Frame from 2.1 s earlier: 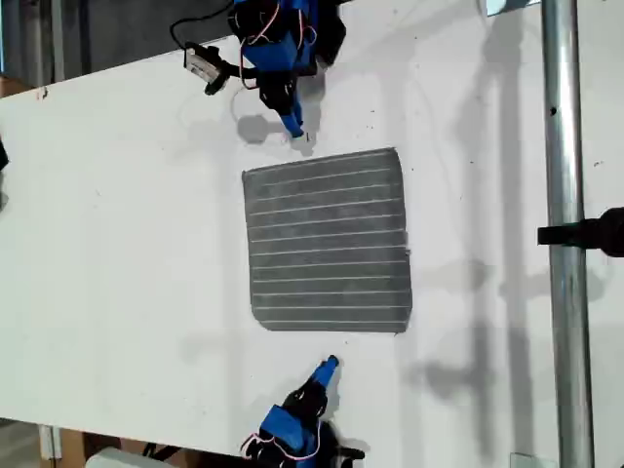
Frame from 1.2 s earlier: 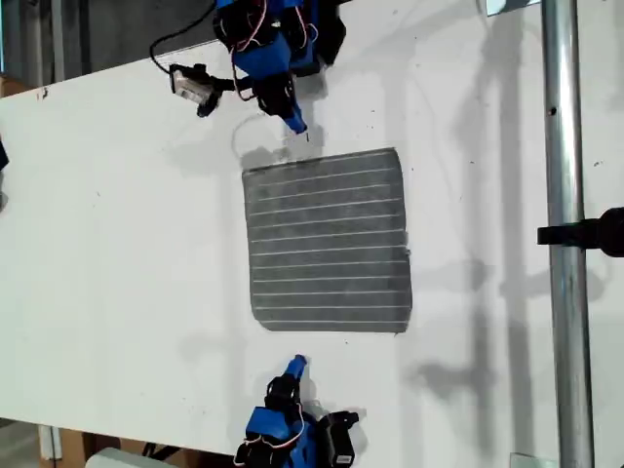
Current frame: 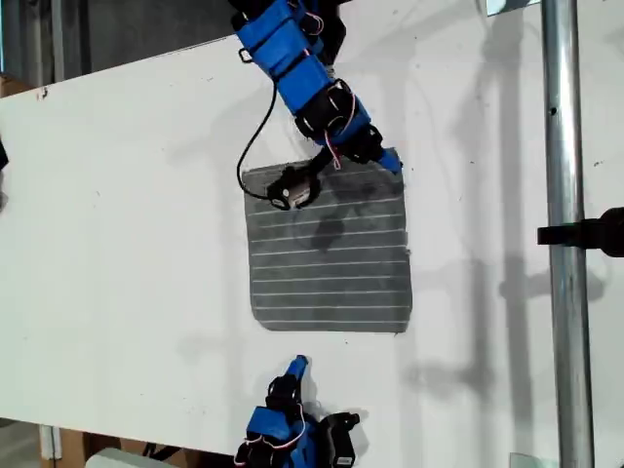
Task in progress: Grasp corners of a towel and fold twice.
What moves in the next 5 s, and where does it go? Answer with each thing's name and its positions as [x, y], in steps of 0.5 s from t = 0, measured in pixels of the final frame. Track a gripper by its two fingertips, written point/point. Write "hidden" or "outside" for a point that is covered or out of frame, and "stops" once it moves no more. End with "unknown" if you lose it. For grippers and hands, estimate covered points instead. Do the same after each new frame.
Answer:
gray striped towel: [329, 244] [329, 244] [328, 244] [328, 245] [328, 245] [327, 246] [324, 248] [321, 251] [313, 252] [302, 253] [291, 253]
robot's left gripper: [304, 353]/[304, 353] [304, 353]/[304, 353] [304, 352]/[304, 352] [316, 359]/[316, 359] [364, 328]/[359, 333] [374, 327]/[349, 343] [388, 322]/[371, 336] [389, 322]/[388, 323] [394, 328]/[394, 329] [304, 313]/[303, 314] [271, 312]/[271, 313]
robot's right gripper: [364, 147]/[387, 167] [373, 151]/[395, 169] [372, 164]/[373, 165] [369, 166]/[370, 166] [368, 170]/[369, 170] [368, 170]/[369, 170] [367, 170]/[367, 171] [363, 168]/[363, 168] [382, 170]/[382, 171] [292, 185]/[292, 185] [246, 190]/[246, 190]

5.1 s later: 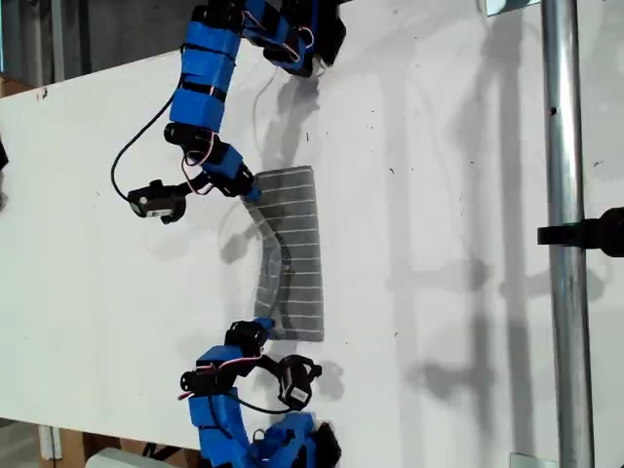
gray striped towel: [290, 254] [295, 254] [301, 255] [301, 255] [301, 255] [304, 225] [306, 196] [307, 184] [305, 203] [307, 207] [309, 212]
robot's left gripper: [271, 314]/[271, 315] [312, 327]/[312, 328] [325, 340]/[320, 360] [323, 365]/[324, 373] [330, 361]/[330, 371] [330, 364]/[330, 374] stops
robot's right gripper: [249, 189]/[249, 189] [296, 165]/[296, 165] [303, 139]/[316, 161] [291, 122]/[300, 152] [289, 159]/[288, 188] [293, 186]/[295, 202] [292, 111]/[292, 112] [286, 176]/[286, 176] [289, 203]/[288, 212] [284, 211]/[283, 219] [285, 208]/[286, 232]

